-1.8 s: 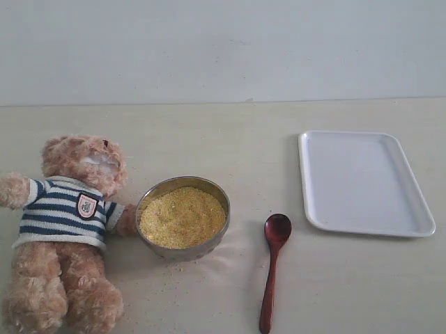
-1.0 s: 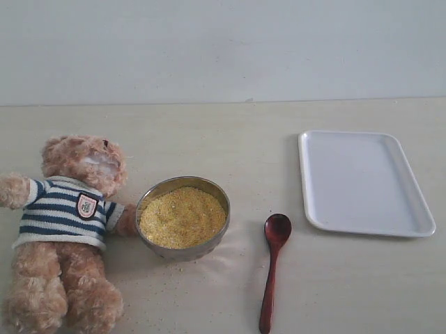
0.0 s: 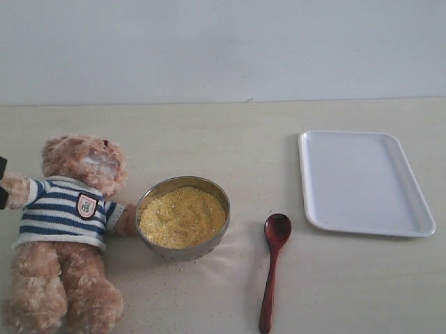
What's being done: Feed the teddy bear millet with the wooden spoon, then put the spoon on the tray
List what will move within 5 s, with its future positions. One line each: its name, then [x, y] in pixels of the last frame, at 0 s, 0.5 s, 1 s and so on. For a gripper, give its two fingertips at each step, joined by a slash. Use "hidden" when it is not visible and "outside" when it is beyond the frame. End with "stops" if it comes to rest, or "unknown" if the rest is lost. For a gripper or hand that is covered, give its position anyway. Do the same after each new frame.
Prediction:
teddy bear in striped sweater: [64, 233] [64, 233] [65, 232] [67, 229] [70, 226] [72, 217] [68, 144] [57, 113] stops
robot's left gripper: [2, 198]/[5, 197] [8, 209]/[26, 212] outside/[47, 198] [5, 220]/[68, 200] [47, 221]/[98, 202] [67, 210]/[84, 204] [68, 143]/[81, 134] [38, 103]/[51, 92] stops
robot's right gripper: outside outside outside outside outside outside outside outside outside [412, 148]/[414, 149] outside

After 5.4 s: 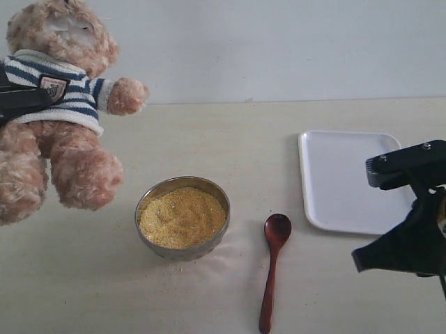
dark red wooden spoon: [273, 268] [273, 268] [273, 268] [273, 268] [273, 268] [273, 268] [277, 267] [283, 265] [289, 263] [291, 262] [293, 262]
robot's right gripper: [418, 261]/[420, 260] [336, 251]/[380, 252] [240, 243]/[266, 238] [288, 218]/[309, 215] [255, 284]/[288, 276] [251, 306]/[298, 291] [285, 299]/[334, 289] [278, 313]/[327, 303] [290, 307]/[319, 301] [281, 307]/[329, 299] [284, 309]/[330, 303]

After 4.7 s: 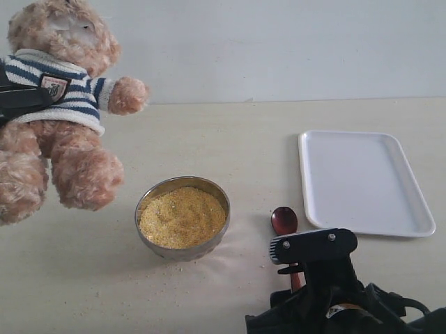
teddy bear in striped sweater: [54, 112] [57, 111] [57, 111] [49, 114] [40, 117] [35, 118] [36, 118] [40, 117] stops
dark red wooden spoon: [291, 262] [294, 262] [302, 237] [275, 164] [249, 92] [292, 53] [370, 67] hidden hidden [277, 71] hidden
robot's left gripper: [39, 102]/[52, 92] [43, 100]/[56, 90] [44, 100]/[56, 90] [42, 101]/[55, 91] [16, 110]/[32, 100] [7, 112]/[24, 102] [8, 112]/[25, 102] [16, 110]/[32, 100] stops
robot's right gripper: [281, 306]/[329, 298] [294, 308]/[321, 305] [305, 281]/[320, 278] [300, 212]/[313, 200] [279, 108]/[292, 95] [370, 45]/[382, 29] [380, 101]/[394, 91] [401, 59]/[412, 69] outside [332, 95]/[335, 80] [334, 18]/[347, 23]

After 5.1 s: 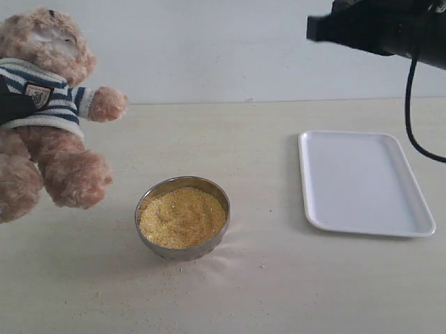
dark red wooden spoon: hidden hidden hidden hidden hidden [242, 112] [252, 71] [213, 81] [233, 133] hidden hidden
robot's right gripper: [334, 13]/[348, 12] [352, 22]/[364, 8] [415, 39]/[423, 52] outside [286, 37]/[298, 33] [273, 133]/[279, 121] [303, 72]/[309, 58] [229, 114]/[242, 109] [293, 155]/[297, 141] [276, 163]/[271, 148] [250, 180]/[247, 165]

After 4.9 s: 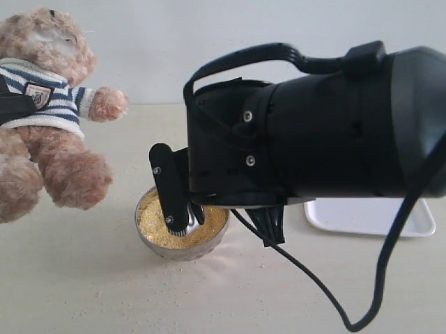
teddy bear in striped sweater: [42, 116] [42, 116] [42, 116] [42, 116] [42, 117] [43, 121] [47, 141] [46, 160] [40, 172] [53, 188] [67, 204]
dark red wooden spoon: hidden hidden hidden hidden [206, 201] [211, 203] [211, 190] [208, 179] [207, 176] [186, 138] [151, 102]
robot's left gripper: [19, 109]/[35, 99] [19, 109]/[35, 99] [19, 109]/[35, 99] [19, 109]/[35, 99] [19, 109]/[35, 99] [20, 111]/[36, 101] [28, 127]/[45, 119] [25, 138]/[42, 130] [17, 160]/[35, 153] [35, 184]/[49, 173] [66, 207]/[73, 194]
robot's right gripper: [258, 174]/[254, 159] [242, 195]/[238, 180] [244, 204]/[240, 189] [241, 217]/[239, 201] [241, 213]/[241, 197] [254, 223]/[257, 207] [250, 204]/[254, 189] [266, 192]/[271, 179] [249, 194]/[255, 181] [246, 170]/[252, 156] [204, 124]/[212, 111]

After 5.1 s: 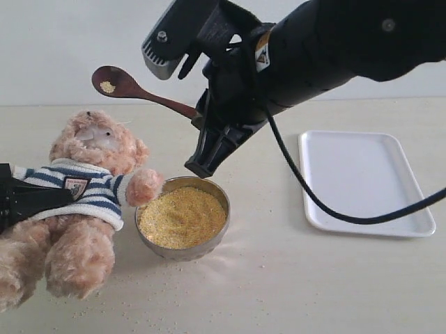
teddy bear in striped sweater: [70, 207] [71, 204] [71, 204] [71, 204] [71, 203] [71, 200] [70, 198] [70, 196] [67, 194] [58, 190] [54, 188]
dark red wooden spoon: [143, 95] [122, 109] [125, 123] hidden hidden hidden [208, 125] [211, 150] [213, 181] [210, 196] [202, 211]
robot's left gripper: [68, 210]/[75, 196] [73, 203]/[78, 190] [73, 202]/[78, 189] [73, 202]/[78, 189] [73, 202]/[78, 189] [73, 202]/[77, 188] [72, 201]/[77, 188] [71, 196]/[75, 183] [66, 195]/[71, 182] [52, 193]/[57, 180] [53, 192]/[57, 179]
robot's right gripper: [199, 128]/[207, 115] [171, 143]/[178, 130] [179, 138]/[182, 122] [185, 136]/[187, 120] [177, 141]/[179, 125] [187, 128]/[188, 113] [200, 101]/[205, 84] [248, 187]/[253, 173] [249, 204]/[252, 189] [255, 212]/[256, 198] [240, 224]/[241, 209]

